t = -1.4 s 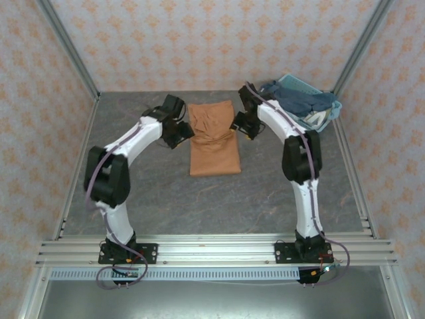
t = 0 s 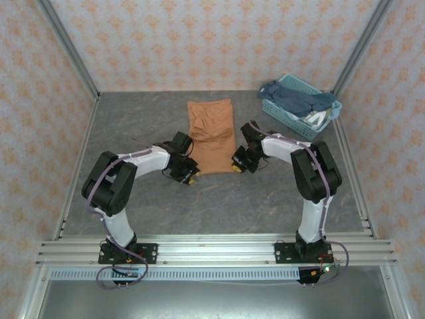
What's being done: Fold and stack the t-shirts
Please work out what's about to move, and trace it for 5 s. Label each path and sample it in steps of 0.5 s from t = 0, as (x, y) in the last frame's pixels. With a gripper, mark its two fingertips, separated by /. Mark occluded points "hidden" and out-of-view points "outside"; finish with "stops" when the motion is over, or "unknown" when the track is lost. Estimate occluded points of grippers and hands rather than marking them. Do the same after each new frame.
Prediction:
orange-brown t-shirt: (212, 137) (217, 137) (222, 137) (226, 137) (228, 135) (230, 134) (230, 124) (223, 139) (218, 166) (217, 168) (215, 161)
robot's left gripper: (193, 180)/(197, 175) (196, 155)/(197, 155) (193, 118)/(194, 118) (196, 171)/(203, 164) (197, 176)/(204, 169) (205, 170)/(206, 169) (208, 125)/(208, 125) (199, 169)/(199, 169) (195, 205)/(196, 205) (193, 189)/(193, 189) (189, 159)/(190, 159)
robot's right gripper: (235, 168)/(235, 169) (233, 161)/(233, 161) (236, 127)/(237, 127) (248, 173)/(249, 173) (249, 175)/(249, 175) (249, 175)/(249, 175) (248, 133)/(248, 134) (247, 167)/(247, 167) (246, 200)/(246, 201) (244, 181)/(245, 181) (238, 150)/(238, 150)

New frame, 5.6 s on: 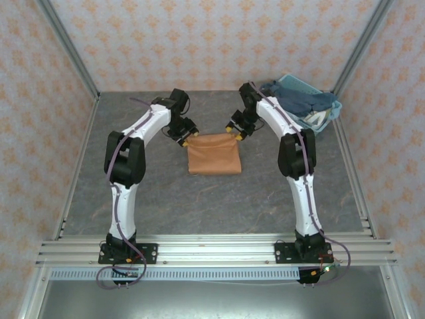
orange-brown t-shirt: (214, 154) (214, 154) (214, 154) (215, 154) (216, 154) (202, 149) (174, 138) (134, 122) (129, 122) (129, 122) (127, 116)
robot's left gripper: (187, 142)/(194, 136) (178, 140)/(186, 132) (198, 153)/(206, 147) (206, 149)/(215, 142) (228, 162)/(240, 162) (225, 165)/(235, 166) (184, 142)/(192, 143) (141, 127)/(152, 127) (123, 125)/(134, 112) (123, 145)/(128, 130) (119, 137)/(123, 126)
robot's right gripper: (229, 132)/(236, 137) (238, 135)/(245, 141) (234, 147)/(237, 149) (239, 153)/(241, 156) (271, 136)/(278, 146) (271, 147)/(277, 156) (272, 148)/(277, 156) (272, 150)/(277, 158) (262, 152)/(269, 160) (256, 149)/(263, 158) (256, 149)/(263, 157)

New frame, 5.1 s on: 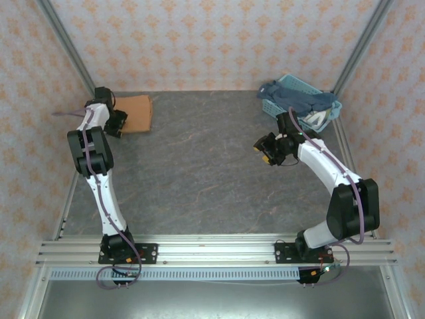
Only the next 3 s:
robot's left gripper: (119, 134)/(123, 123) (117, 128)/(123, 115) (126, 121)/(144, 103) (105, 156)/(131, 147) (115, 159)/(138, 153) (124, 152)/(147, 148) (124, 150)/(147, 146)
robot's right gripper: (256, 149)/(263, 157) (256, 149)/(264, 158) (278, 118)/(297, 135) (301, 147)/(325, 158) (294, 148)/(317, 156) stops

